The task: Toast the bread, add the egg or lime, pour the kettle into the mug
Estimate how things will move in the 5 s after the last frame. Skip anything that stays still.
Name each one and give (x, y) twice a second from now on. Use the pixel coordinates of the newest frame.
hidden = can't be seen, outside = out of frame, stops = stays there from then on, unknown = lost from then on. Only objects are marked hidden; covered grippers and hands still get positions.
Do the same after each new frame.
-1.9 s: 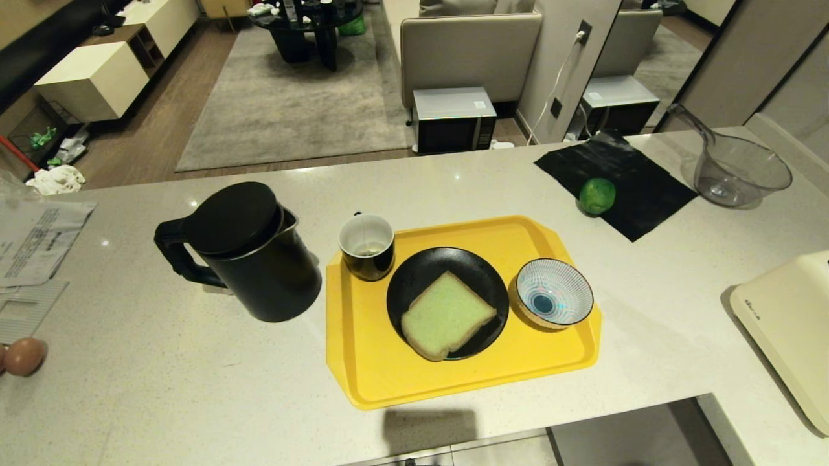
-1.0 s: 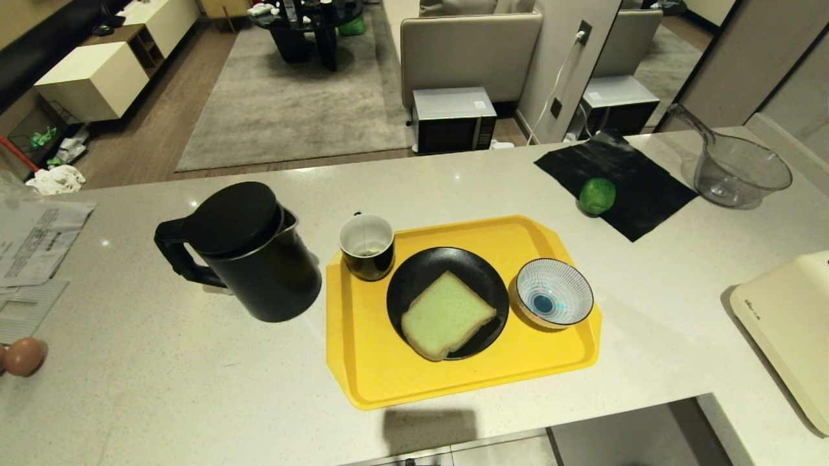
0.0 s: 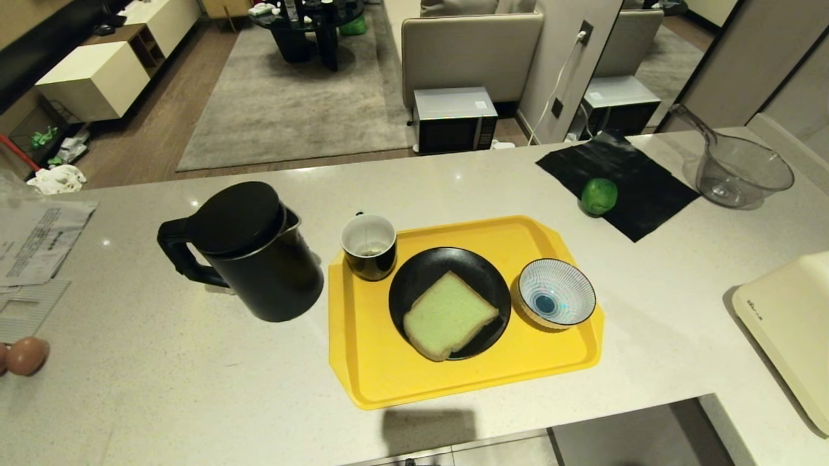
robot's right gripper: outside outside outside outside outside (808, 382) (709, 391) (610, 407) (539, 425) (452, 417) (449, 370)

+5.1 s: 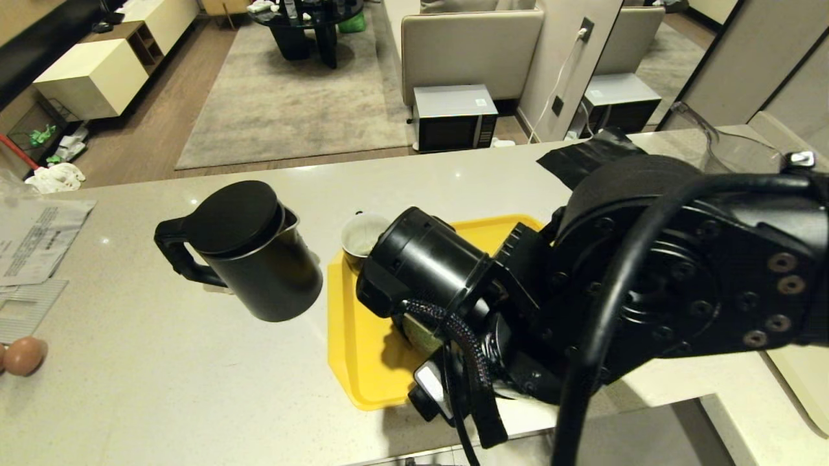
robot's right gripper: (451, 367) (440, 349) (431, 343) (428, 344) (419, 345) (418, 350) (419, 345) (426, 342) (429, 337) (430, 334) (432, 321)

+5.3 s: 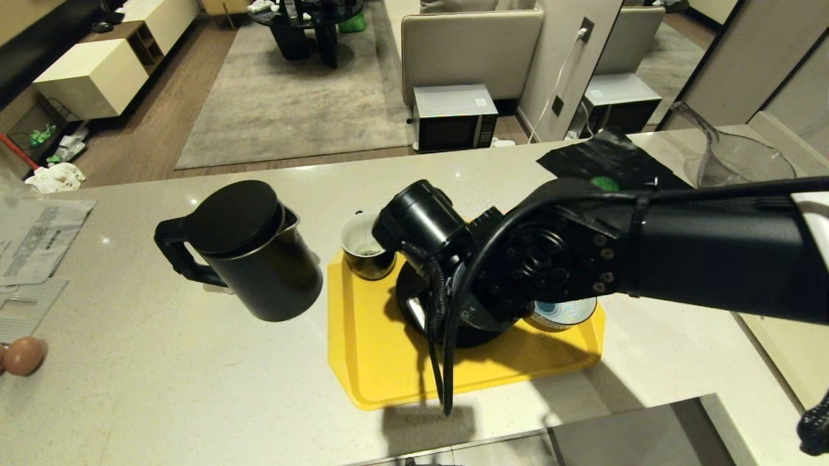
green bread slice: hidden hidden (516, 210) (580, 186) (645, 163) (687, 150) (686, 158) (684, 166) (691, 168) (687, 177) (693, 181)
black plate: (455, 294) (456, 294) (456, 294) (456, 294) (456, 294) (457, 294) (460, 294) (462, 294) (468, 297) (469, 298) (466, 271)
robot's right gripper: (438, 301) (464, 262) (517, 206) (607, 149) (704, 121) (743, 135) (740, 142) (734, 150) (731, 153) (744, 164) (747, 165)

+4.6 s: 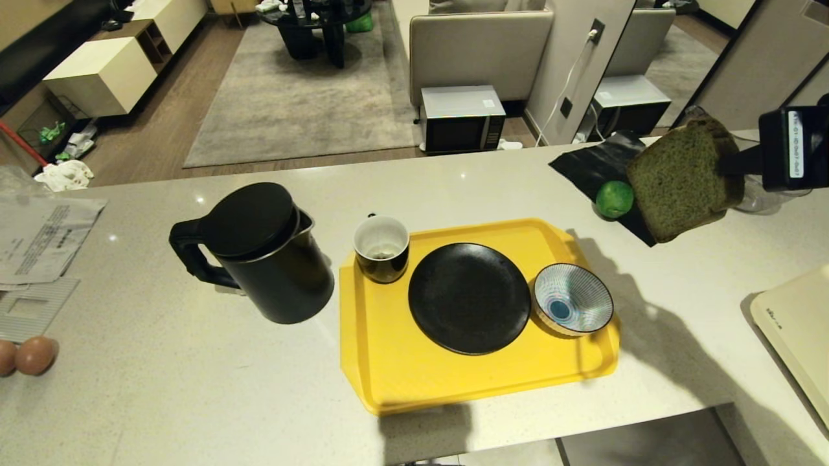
green bread slice: (685, 180) (694, 182) (693, 189) (703, 185) (710, 181) (695, 177) (695, 158) (708, 125) (709, 125) (714, 127) (723, 123)
black plate: (469, 298) (465, 267) (465, 268) (399, 274) (340, 280) (328, 283) (323, 285) (323, 285) (323, 285) (321, 289) (317, 307)
black toaster lever: hidden hidden hidden hidden (759, 262) (743, 255) (736, 252) (736, 252) (736, 252) (736, 257) (753, 277)
robot's right gripper: (746, 164) (748, 165) (748, 179) (768, 174) (769, 168) (758, 166) (754, 145) (765, 109) (762, 109) (774, 110) (781, 108)

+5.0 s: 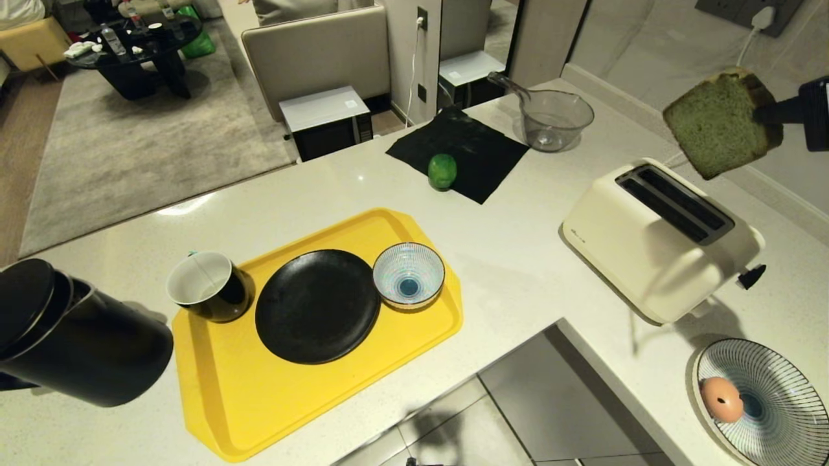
green bread slice: (723, 123) (728, 146) (722, 169) (717, 182) (709, 187) (696, 195) (681, 198) (671, 198) (668, 199) stops
robot's right gripper: (781, 108) (795, 131) (785, 155) (779, 169) (766, 173) (745, 182) (722, 186) (709, 188) (713, 188) (748, 171) outside

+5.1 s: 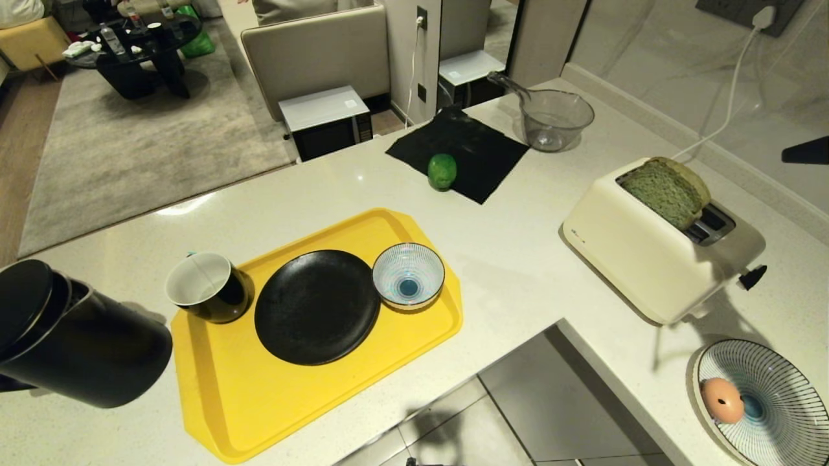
green bread slice: (665, 198) (665, 198) (665, 198) (665, 198) (665, 198) (664, 198) (663, 200) (662, 202) (658, 208) stops
black toaster lever: (753, 277) (753, 277) (753, 277) (753, 277) (753, 277) (752, 277) (750, 279) (746, 281) (737, 287) stops
robot's right gripper: outside outside outside (806, 279) (784, 278) (772, 280) (763, 274) (762, 278) (757, 289) (751, 292) (749, 298)

